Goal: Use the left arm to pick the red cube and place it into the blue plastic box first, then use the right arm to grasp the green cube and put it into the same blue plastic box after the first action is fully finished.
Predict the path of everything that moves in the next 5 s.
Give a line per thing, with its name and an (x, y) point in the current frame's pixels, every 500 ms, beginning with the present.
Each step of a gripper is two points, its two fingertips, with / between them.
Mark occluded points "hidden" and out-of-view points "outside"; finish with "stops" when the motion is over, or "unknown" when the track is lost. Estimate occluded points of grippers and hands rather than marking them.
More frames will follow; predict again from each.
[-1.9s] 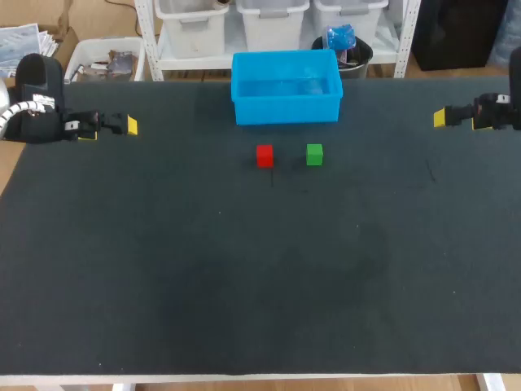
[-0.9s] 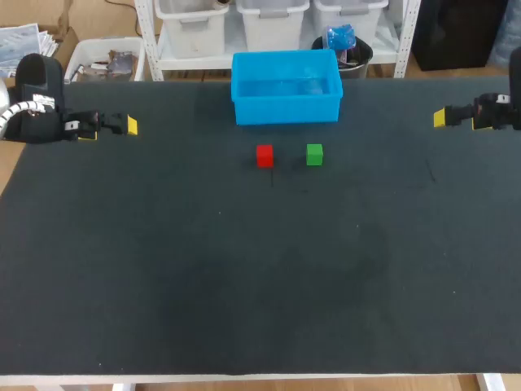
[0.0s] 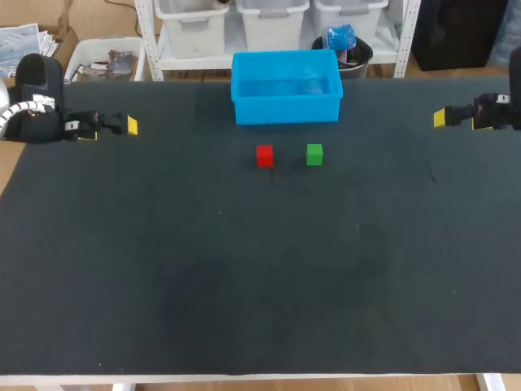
robot's left gripper: (94, 135)/(132, 130) (116, 133)/(156, 129) (146, 127)/(190, 123) (146, 126)/(192, 123) (187, 131)/(235, 128) (216, 137)/(264, 139) (217, 134)/(264, 137) (234, 137)/(280, 137) (238, 141)/(283, 141) (237, 155)/(282, 155) (235, 158)/(279, 156)

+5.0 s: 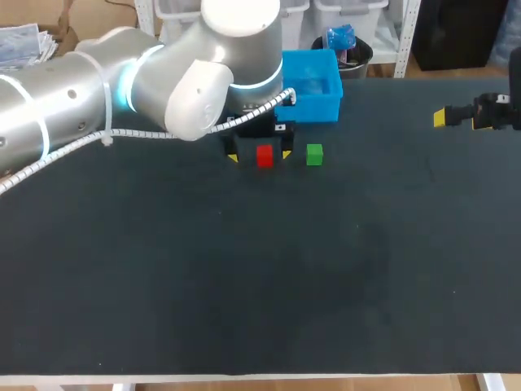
red cube: (265, 156) (265, 156) (263, 156) (259, 137) (255, 106) (247, 87) (241, 92) (244, 84) (255, 70) (262, 62) (266, 67)
robot's left gripper: (235, 158)/(279, 156) (237, 157)/(279, 155) (252, 156)/(267, 156) (252, 144)/(267, 143) (244, 106)/(260, 105) (239, 85)/(255, 86) (232, 86)/(247, 89) (235, 80)/(250, 83) (247, 63)/(261, 66) (256, 55)/(269, 57) (262, 62)/(275, 63)

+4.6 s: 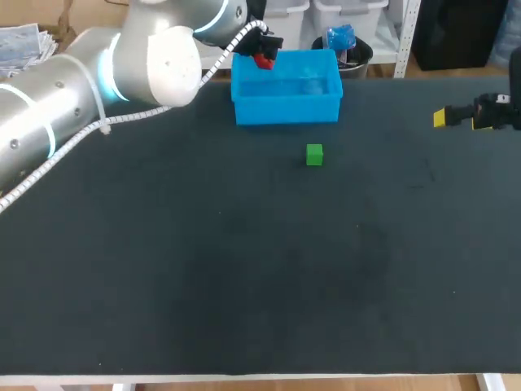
red cube: (264, 60) (266, 68) (269, 77) (272, 87) (275, 99) stops
robot's left gripper: (257, 56)/(270, 58) (263, 63)/(276, 65) (266, 74)/(278, 75) (263, 80)/(276, 82) (254, 78)/(282, 81) (250, 59)/(289, 66) (229, 60)/(269, 66) (204, 92)/(246, 98) (165, 131)/(210, 136) (148, 145)/(191, 154) (151, 143)/(190, 154)

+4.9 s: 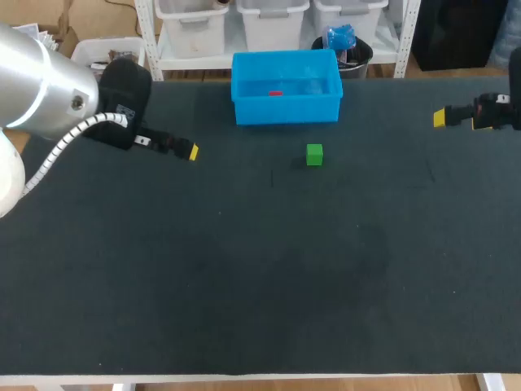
robot's right gripper: (436, 121)/(472, 124) (394, 118)/(433, 114) (348, 117)/(391, 113) (347, 117)/(392, 113) (323, 126)/(371, 121) (298, 131)/(344, 130) (297, 129)/(343, 127) (298, 141)/(343, 140) (291, 152)/(334, 151) stops

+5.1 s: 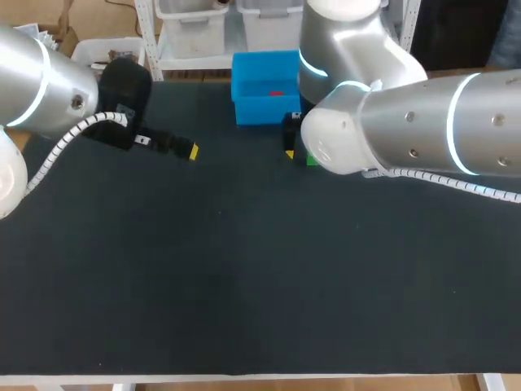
green cube: (314, 155) (317, 155) (318, 144) (324, 112) (327, 100) (327, 101) (330, 93) (319, 83) (309, 72) (301, 68) (302, 74)
robot's right gripper: (294, 155)/(336, 153) (307, 154)/(327, 153) (311, 145)/(326, 145) (317, 107)/(332, 108) (317, 94)/(333, 94) (315, 97)/(330, 97) (319, 89)/(334, 90) (308, 76)/(322, 76) (300, 68)/(313, 69) (292, 64)/(306, 65) (293, 70)/(306, 71)

